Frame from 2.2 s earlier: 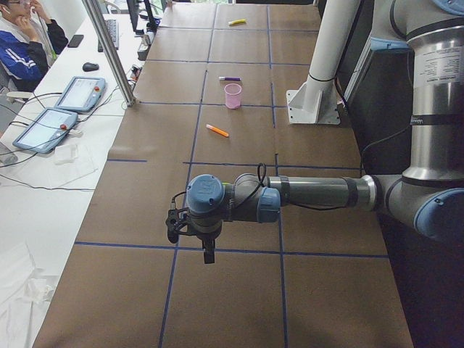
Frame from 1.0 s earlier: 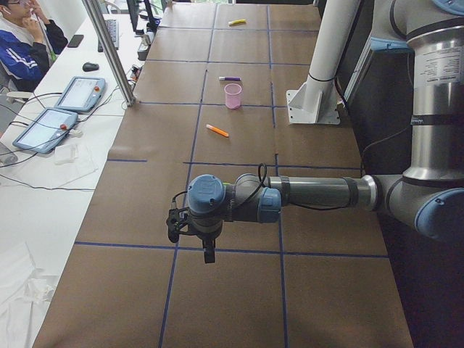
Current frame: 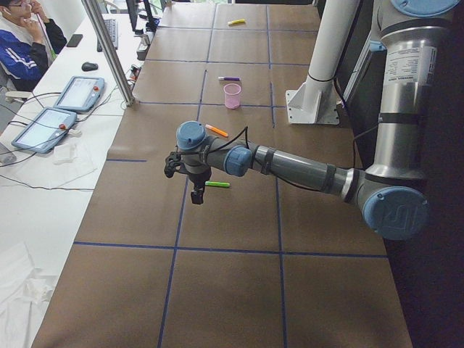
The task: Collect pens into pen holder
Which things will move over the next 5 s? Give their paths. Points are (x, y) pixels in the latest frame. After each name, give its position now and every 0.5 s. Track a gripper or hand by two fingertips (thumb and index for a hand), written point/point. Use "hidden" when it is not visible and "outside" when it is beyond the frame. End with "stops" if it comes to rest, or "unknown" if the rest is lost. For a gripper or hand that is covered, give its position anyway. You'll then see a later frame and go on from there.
hand on the left: (24, 21)/(28, 17) (42, 28)/(46, 28) (56, 35)/(61, 37) (62, 38)/(67, 41) (63, 38)/(69, 41) (64, 38)/(70, 41) (64, 39)/(71, 41) (64, 39)/(71, 42) (58, 39)/(64, 42) (49, 38)/(53, 43) (49, 39)/(53, 43)
hand on the right: (32, 9)/(30, 3) (35, 8)/(33, 2) (38, 8)/(37, 3) (42, 9)/(41, 4) (43, 9)/(41, 4) (44, 9)/(42, 4) (44, 9)/(42, 4) (44, 9)/(42, 4) (42, 8)/(40, 3) stops
robot's left gripper: (201, 199)/(207, 178) (193, 184)/(202, 167) (188, 185)/(198, 170) (199, 182)/(206, 169) (206, 189)/(212, 174) (207, 193)/(212, 177) (207, 191)/(211, 176) (206, 188)/(209, 174) (205, 190)/(208, 177) (205, 191)/(207, 180) (206, 187)/(206, 182)

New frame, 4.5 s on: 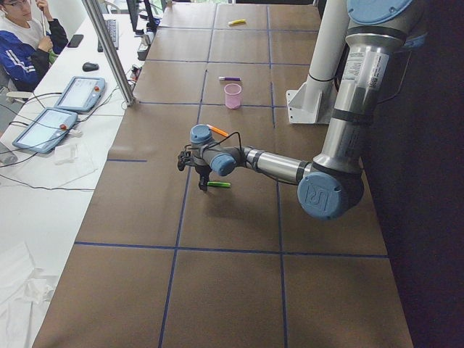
green highlighter pen: (215, 184) (215, 184) (214, 164) (213, 131) (214, 90) (219, 85) (225, 80) (229, 78) (228, 83) (228, 87) (228, 90)
hand on the left: (49, 38)/(52, 43) (49, 39)/(53, 43) (50, 40)/(54, 44) (51, 42)/(55, 46) (49, 46)/(54, 49) (51, 47)/(55, 50) (52, 48)/(56, 51) (53, 50)/(57, 53) (52, 52)/(57, 55) (52, 55)/(56, 57) (51, 57)/(56, 58)
hand on the right: (38, 6)/(36, 1) (39, 6)/(37, 1) (40, 6)/(37, 1) (42, 6)/(41, 1) (47, 4)/(49, 0) (48, 4)/(51, 0) (49, 4)/(52, 0) stops
robot's left gripper: (205, 191)/(207, 180) (206, 187)/(206, 182) (205, 172)/(206, 170) (198, 133)/(199, 130) (199, 89)/(200, 86) (213, 64)/(214, 61) (222, 65)/(223, 62) (218, 69)/(220, 66) (217, 72)/(218, 70) (215, 75)/(216, 73) (215, 79)/(216, 77)

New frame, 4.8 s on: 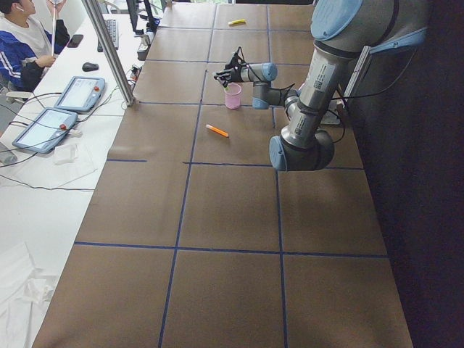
robot's left gripper: (215, 78)/(216, 76) (216, 79)/(217, 76) (215, 80)/(220, 70) (214, 74)/(222, 61) (199, 72)/(208, 58) (193, 88)/(201, 73) (193, 90)/(201, 75) stops
robot's right gripper: (225, 0)/outside (226, 0)/outside (226, 0)/outside (226, 0)/outside (227, 5)/(226, 1) (231, 15)/(229, 10) (232, 20)/(229, 14) (231, 21)/(229, 15) (230, 23)/(226, 17) stops

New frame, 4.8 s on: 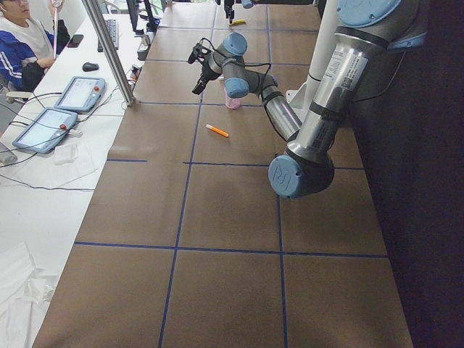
yellow highlighter pen: (237, 22) (237, 22) (237, 22) (234, 20) (227, 16) (219, 12) (218, 23) (217, 35) (216, 46) hidden hidden
robot's left gripper: (194, 93)/(202, 78) (194, 93)/(202, 78) (194, 93)/(202, 78) (194, 93)/(202, 78) (194, 96)/(202, 81) (200, 109)/(207, 95) (206, 120)/(212, 107) (206, 126)/(214, 112) (209, 127)/(216, 115) stops
robot's right gripper: (231, 24)/(227, 20) (232, 25)/(229, 22) (232, 25)/(230, 22) (230, 25)/(230, 24) (222, 20)/(222, 20) (211, 12)/(210, 11) (203, 8)/(203, 7) (203, 21)/(203, 21) (208, 42)/(208, 42) (218, 55)/(216, 54) (216, 63)/(215, 62)

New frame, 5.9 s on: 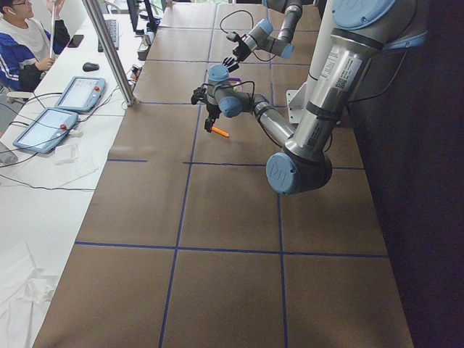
hand on the left: (49, 59)/(54, 61) (48, 51)/(53, 54) (48, 44)/(53, 46) (50, 35)/(54, 38) (51, 36)/(55, 39) (51, 41)/(56, 44) (52, 47)/(57, 50) (53, 50)/(58, 52) (54, 52)/(59, 54) outside outside
hand on the right: (50, 4)/(53, 0) (50, 5)/(52, 1) (49, 7)/(51, 2) (48, 9)/(48, 4) (44, 9)/(43, 4) (40, 8)/(38, 3) (36, 7)/(33, 2) stops
robot's right gripper: (217, 75)/(216, 74) (222, 79)/(221, 78) (226, 81)/(222, 77) (227, 76)/(220, 71) (219, 67)/(215, 63) (213, 54)/(214, 49) (211, 51)/(213, 46) stops

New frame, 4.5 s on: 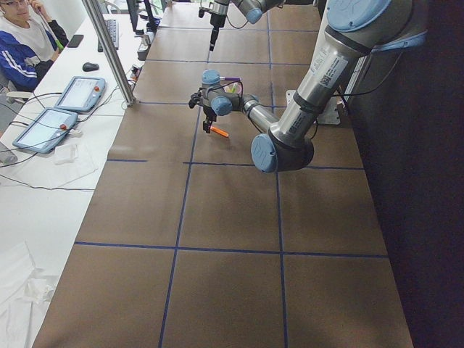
orange highlighter pen: (218, 130) (218, 130) (218, 129) (218, 123) (218, 114) (215, 97) (218, 91) (221, 85) (223, 79) (227, 87) (230, 92)
hand on the left: outside outside outside outside outside (56, 48)/(60, 51) (54, 47)/(59, 50) (52, 46)/(57, 49) (51, 46)/(56, 49) (48, 38)/(55, 43) (48, 36)/(55, 41)
hand on the right: (33, 7)/(30, 2) (33, 7)/(30, 2) (33, 7)/(30, 2) (33, 7)/(30, 2) (32, 7)/(30, 2) (32, 8)/(30, 3) (35, 7)/(33, 2) (38, 7)/(36, 1) (41, 6)/(39, 1) stops
robot's left gripper: (209, 133)/(215, 122) (210, 134)/(215, 125) (210, 132)/(213, 127) (212, 130)/(213, 127) (208, 115)/(209, 113) (205, 91)/(206, 89) (200, 73)/(201, 70) (211, 66)/(213, 64) (212, 74)/(214, 71) (216, 77)/(218, 74) (220, 78)/(222, 76)
robot's right gripper: (211, 51)/(212, 46) (211, 50)/(212, 46) (211, 50)/(212, 46) (211, 50)/(212, 46) (211, 50)/(213, 46) (213, 52)/(214, 47) (217, 54)/(220, 48) (219, 56)/(222, 49) stops

